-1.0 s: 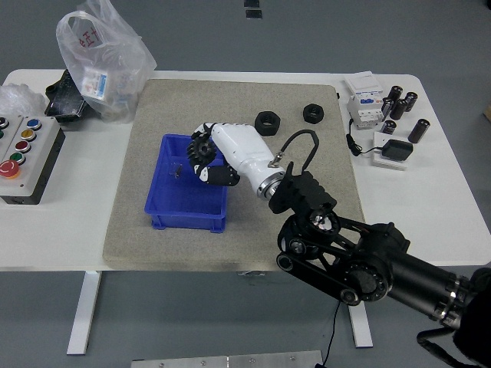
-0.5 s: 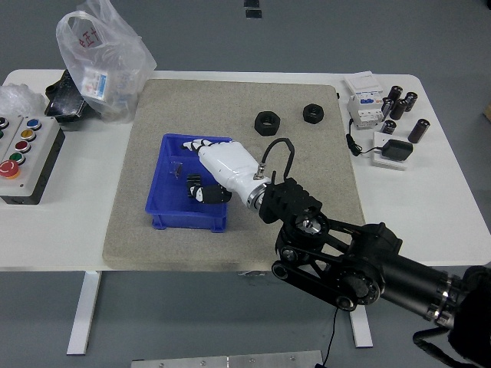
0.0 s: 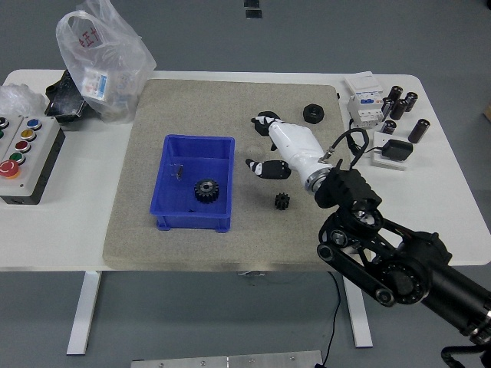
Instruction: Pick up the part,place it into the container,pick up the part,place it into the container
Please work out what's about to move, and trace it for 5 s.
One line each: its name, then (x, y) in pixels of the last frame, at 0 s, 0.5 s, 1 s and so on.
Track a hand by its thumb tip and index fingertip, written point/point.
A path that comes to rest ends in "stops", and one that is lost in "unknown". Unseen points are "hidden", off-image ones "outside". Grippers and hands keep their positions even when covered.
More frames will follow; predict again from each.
small black gear: (282, 201) (281, 201) (276, 204) (271, 209) (272, 209) (273, 197) (230, 181) (199, 185) (189, 203) (187, 207) (187, 207)
white and black robot hand: (247, 161)/(252, 120) (286, 201)/(287, 174) (279, 207)/(277, 186) (275, 210)/(278, 182) (271, 216)/(273, 195) (271, 206)/(269, 190) (229, 193)/(224, 174) (204, 190)/(189, 142) (231, 164)/(240, 112) (295, 147)/(306, 120) (338, 149)/(348, 131)

